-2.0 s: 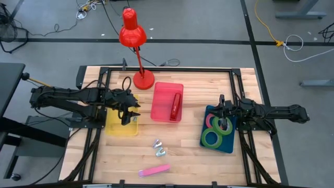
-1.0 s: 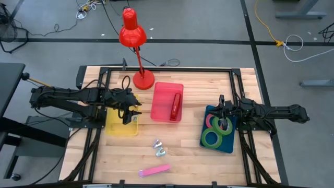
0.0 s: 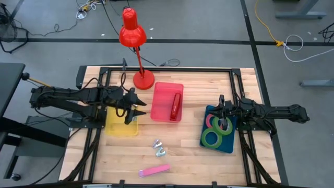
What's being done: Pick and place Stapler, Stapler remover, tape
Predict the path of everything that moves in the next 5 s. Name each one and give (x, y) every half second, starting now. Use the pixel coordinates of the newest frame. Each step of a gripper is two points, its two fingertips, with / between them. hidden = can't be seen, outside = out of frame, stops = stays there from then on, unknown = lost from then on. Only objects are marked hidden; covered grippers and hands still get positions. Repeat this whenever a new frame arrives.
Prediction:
robot's left gripper: (146, 105)/(146, 113) (148, 104)/(147, 112) (152, 106)/(151, 114) (157, 112)/(157, 120) (154, 119)/(154, 130) (153, 131)/(155, 141) (153, 132)/(158, 140) (152, 133)/(157, 142) (152, 134)/(157, 141) (153, 135)/(156, 142) (153, 138)/(155, 141)

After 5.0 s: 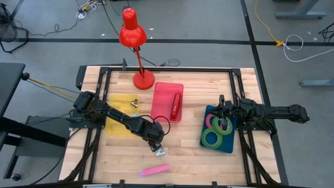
robot's left gripper: (153, 138)/(155, 141) (154, 139)/(155, 140) (154, 139)/(154, 140) (155, 139)/(155, 139) (146, 133)/(146, 133) (137, 124)/(137, 124) (134, 116)/(134, 116) (132, 112)/(132, 112) (127, 111)/(127, 111) (121, 106)/(121, 106) (121, 103)/(122, 103)

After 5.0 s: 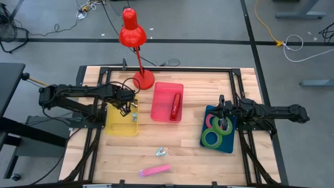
robot's left gripper: (121, 103)/(122, 103) (119, 100)/(123, 104) (125, 105)/(129, 112) (131, 109)/(135, 116) (140, 122)/(143, 128) (151, 131)/(154, 138) (156, 137)/(158, 144) (159, 143)/(161, 150) (161, 144)/(162, 151) (158, 143)/(161, 149) (158, 142)/(161, 149)

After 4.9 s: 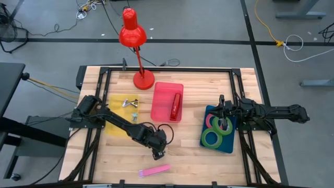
robot's left gripper: (158, 142)/(161, 149) (158, 143)/(161, 149) (158, 144)/(161, 150) (157, 145)/(160, 151) (158, 146)/(160, 149) (159, 146)/(160, 148) (159, 147)/(159, 147) (159, 147)/(159, 147) (151, 138)/(151, 138) (143, 132)/(143, 132) (137, 126)/(137, 126)

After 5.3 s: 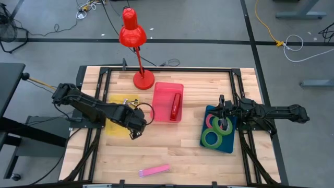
robot's left gripper: (135, 123)/(135, 123) (126, 116)/(126, 116) (123, 114)/(123, 114) (123, 117)/(123, 117) (123, 115)/(124, 116) (121, 110)/(125, 115) (121, 111)/(127, 117) (133, 113)/(138, 120) (138, 113)/(142, 122) (144, 128)/(146, 139) (153, 144)/(151, 157)

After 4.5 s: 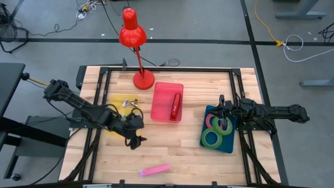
pink stapler: (154, 170) (154, 170) (154, 170) (154, 170) (154, 170) (154, 170) (154, 170) (154, 170) (155, 169) (158, 163) (158, 155)
robot's left gripper: (144, 128)/(146, 139) (153, 144)/(151, 157) (154, 153)/(152, 166) (157, 159)/(156, 173) (156, 164)/(157, 178) (155, 162)/(156, 175) (154, 162)/(156, 175) (153, 163)/(155, 175) (153, 165)/(154, 171) (156, 160)/(156, 166) (156, 143)/(157, 148)

